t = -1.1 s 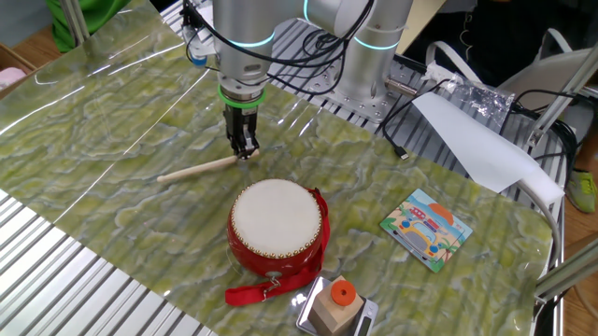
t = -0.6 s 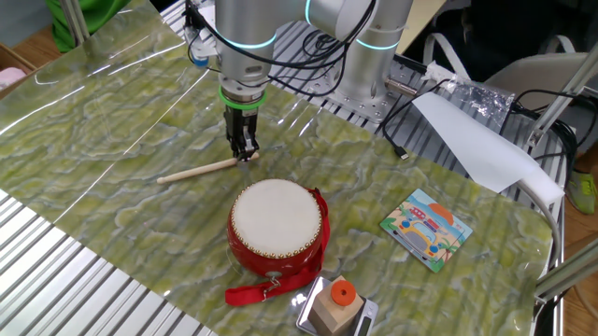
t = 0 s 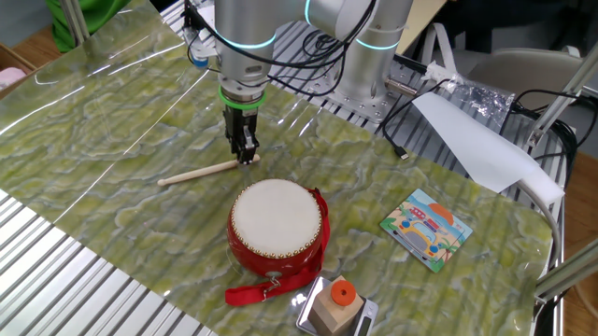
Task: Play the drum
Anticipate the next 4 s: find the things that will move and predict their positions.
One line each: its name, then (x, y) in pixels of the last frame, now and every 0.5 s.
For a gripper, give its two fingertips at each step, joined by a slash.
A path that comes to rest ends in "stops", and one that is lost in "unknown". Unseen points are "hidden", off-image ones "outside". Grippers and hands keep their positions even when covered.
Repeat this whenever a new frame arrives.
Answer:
gripper: (241, 164)/(236, 153) (242, 157)/(235, 145) (242, 147)/(238, 142) (251, 141)/(251, 141) (269, 138)/(269, 138) (283, 125)/(283, 125) (289, 105)/(289, 105) stops

